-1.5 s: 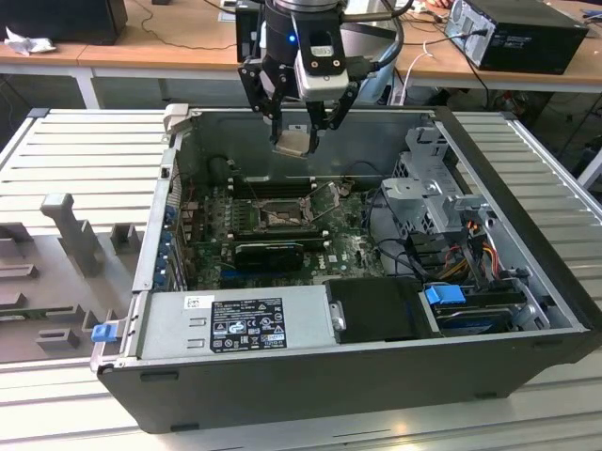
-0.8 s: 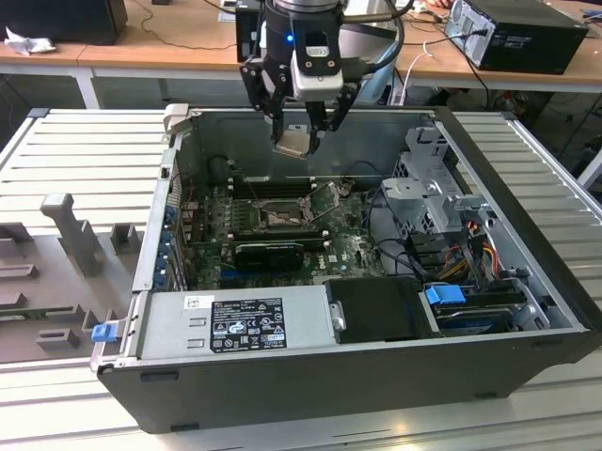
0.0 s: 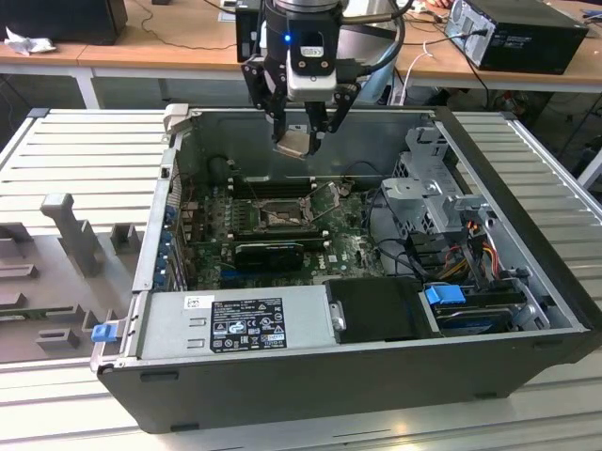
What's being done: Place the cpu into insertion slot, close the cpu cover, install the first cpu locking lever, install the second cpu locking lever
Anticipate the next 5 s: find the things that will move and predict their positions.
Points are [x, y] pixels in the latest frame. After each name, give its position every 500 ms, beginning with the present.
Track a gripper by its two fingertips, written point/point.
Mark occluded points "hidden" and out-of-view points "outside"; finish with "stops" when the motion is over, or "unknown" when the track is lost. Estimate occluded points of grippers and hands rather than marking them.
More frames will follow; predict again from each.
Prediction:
gripper: [311, 153]/[282, 142] [312, 153]/[283, 142] [312, 154]/[284, 142] [312, 155]/[286, 142] [312, 156]/[287, 142] [312, 157]/[289, 142] [312, 159]/[292, 142] [311, 160]/[294, 142] [311, 161]/[295, 143] stops

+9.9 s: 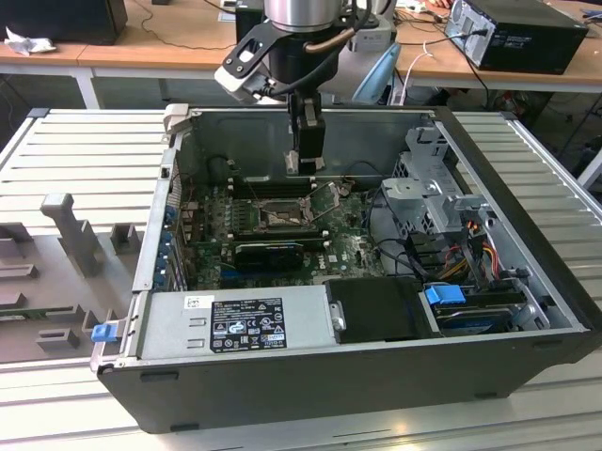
square silver CPU chip: [304, 162] [304, 164] [304, 165] [304, 166] [303, 167] [303, 168] [303, 170] [302, 174] [301, 178] stops
gripper: [306, 176]/[302, 155] [305, 177]/[302, 156] [305, 178]/[301, 157] [305, 179]/[301, 158] [304, 180]/[301, 159] [304, 181]/[301, 161] [304, 183]/[301, 163] [303, 187]/[300, 166] [302, 191]/[299, 170] stops

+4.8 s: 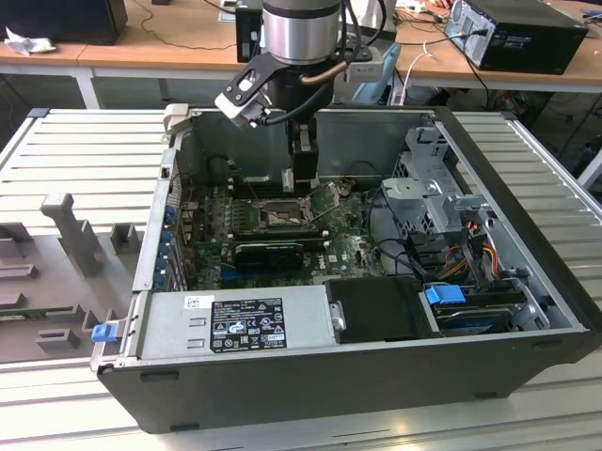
square silver CPU chip: [300, 179] [300, 181] [300, 183] [299, 184] [299, 185] [299, 186] [298, 188] [296, 191] [295, 195] [294, 202] [293, 203]
gripper: [301, 194]/[299, 173] [301, 195]/[298, 174] [301, 196]/[298, 175] [301, 197]/[298, 176] [301, 198]/[298, 178] [300, 199]/[298, 179] [300, 201]/[297, 180] [296, 204]/[294, 183] [296, 209]/[293, 188] [295, 215]/[292, 194] [293, 215]/[290, 195]

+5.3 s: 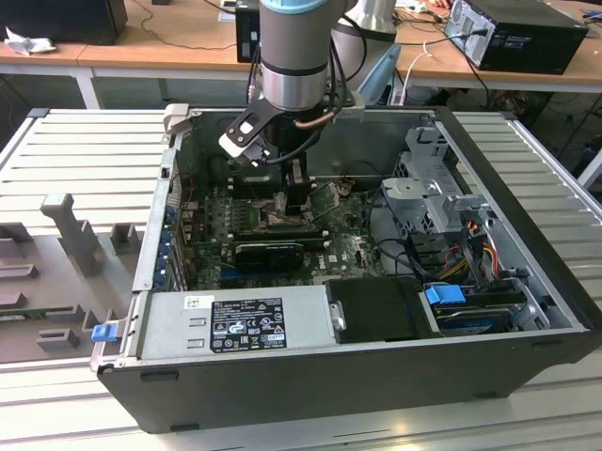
square silver CPU chip: [292, 203] [289, 205] [286, 208] [285, 209] stops
gripper: [292, 216]/[288, 196] [288, 218]/[285, 199] [285, 220]/[283, 201] [285, 221]/[282, 201] [284, 222]/[282, 203] [284, 224]/[282, 205] [284, 225]/[282, 206] [284, 226]/[282, 207] [284, 226]/[282, 204] [284, 217]/[282, 204] [283, 208]/[283, 208]

